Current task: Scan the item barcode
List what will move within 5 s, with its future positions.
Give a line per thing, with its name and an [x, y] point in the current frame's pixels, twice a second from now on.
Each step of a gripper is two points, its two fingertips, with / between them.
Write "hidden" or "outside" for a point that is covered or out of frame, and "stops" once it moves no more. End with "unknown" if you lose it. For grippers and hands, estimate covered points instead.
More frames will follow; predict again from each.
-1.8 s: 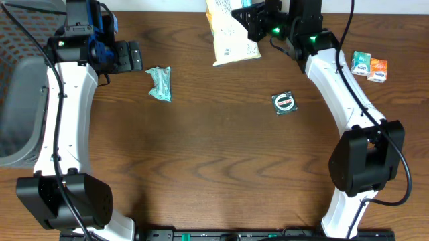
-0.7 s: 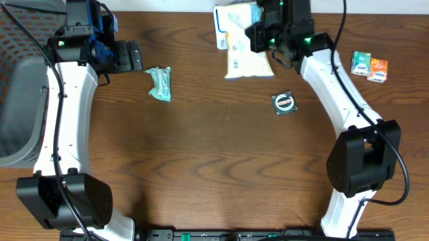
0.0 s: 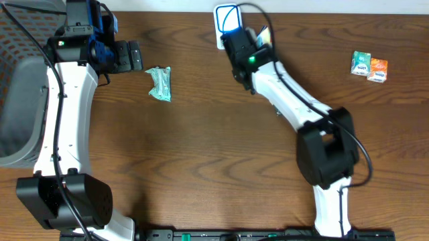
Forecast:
yellow snack bag: [258, 54] [245, 82] [238, 100] [238, 100] [238, 99] [230, 61] [226, 26] [248, 18] [285, 17] [337, 38] [350, 42]
robot's right gripper: [269, 60]/[269, 60] [232, 86]/[236, 80] [224, 88]/[241, 76] [235, 84]/[259, 77] [236, 99]/[245, 97] [233, 59]/[233, 58] [229, 3]/[229, 3] [227, 10]/[227, 10] outside [342, 37]/[361, 39] [329, 39]/[355, 41]

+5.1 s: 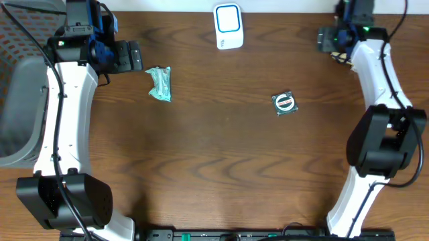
small dark green box with round label: [284, 103] [284, 103] [283, 103] [268, 102] [237, 99] [229, 101] [224, 103] [224, 103] hidden hidden hidden
robot's right gripper: [311, 40]/[336, 41] [267, 91]/[294, 86] [271, 111]/[295, 107] [259, 111]/[274, 108] [222, 106]/[236, 94] [227, 105]/[249, 86] [202, 89]/[230, 94] [208, 89]/[234, 105] [217, 100]/[231, 109] [228, 105]/[242, 104] [237, 105]/[254, 90]

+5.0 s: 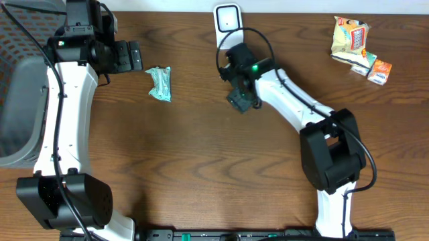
small dark green box with round label: hidden [244, 99] [244, 99] [244, 99] [244, 99] [244, 99] [243, 99] [243, 100] [243, 101] [240, 100] [234, 95]
robot's right gripper: [237, 105]/[254, 90] [236, 104]/[256, 87] [238, 107]/[256, 88] [238, 105]/[256, 89] [232, 91]/[259, 91] [243, 95]/[266, 114] [235, 86]/[253, 106] [238, 88]/[256, 107] [239, 96]/[250, 108] [235, 95]/[244, 109] [230, 85]/[234, 99]

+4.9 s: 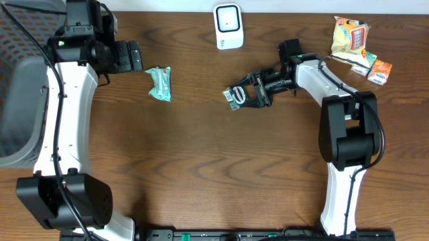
small dark green box with round label: [235, 97] [229, 88] [231, 88] [238, 72] hidden hidden [234, 11] [232, 11] [232, 13] hidden hidden
robot's right gripper: [231, 88]/[237, 102] [228, 78]/[231, 93] [228, 79]/[232, 93] [235, 68]/[244, 80] [222, 45]/[236, 51] [219, 14]/[234, 15] [231, 4]/[246, 5] [226, 9]/[240, 9] [240, 10]/[254, 11] [340, 24]/[357, 27] [364, 39]/[381, 45]

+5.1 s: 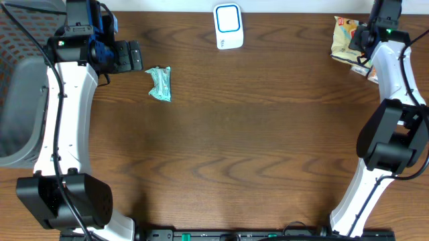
mint green soft packet: [160, 84] [160, 84] [160, 84] [160, 84] [160, 84] [160, 81] [189, 84] hidden hidden hidden [230, 83]
robot's right gripper: [359, 39]/[380, 46] [340, 40]/[366, 49] [284, 34]/[306, 39] [187, 39]/[214, 32] [155, 74]/[178, 66] [156, 87]/[173, 80] [190, 88]/[204, 84] [228, 83]/[247, 77] [211, 90]/[234, 77] [224, 93]/[233, 86] [230, 84]/[230, 84]

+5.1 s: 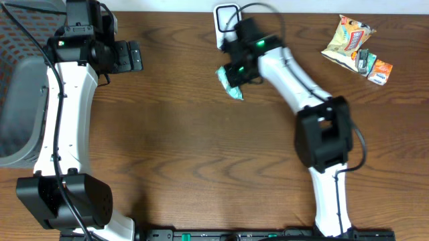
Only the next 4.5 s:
mint green soft packet: [230, 83] [225, 99] [226, 102] [226, 102] hidden hidden [230, 95] [240, 109] [245, 105] [245, 105]
robot's right gripper: [229, 80]/[229, 80] [238, 92]/[238, 92] [257, 97]/[262, 100] [219, 89]/[241, 81] [212, 105]/[228, 94] [227, 96]/[229, 96] [221, 87]/[222, 87] [237, 102]/[242, 106] [267, 93]/[277, 97] [235, 103]/[241, 100]

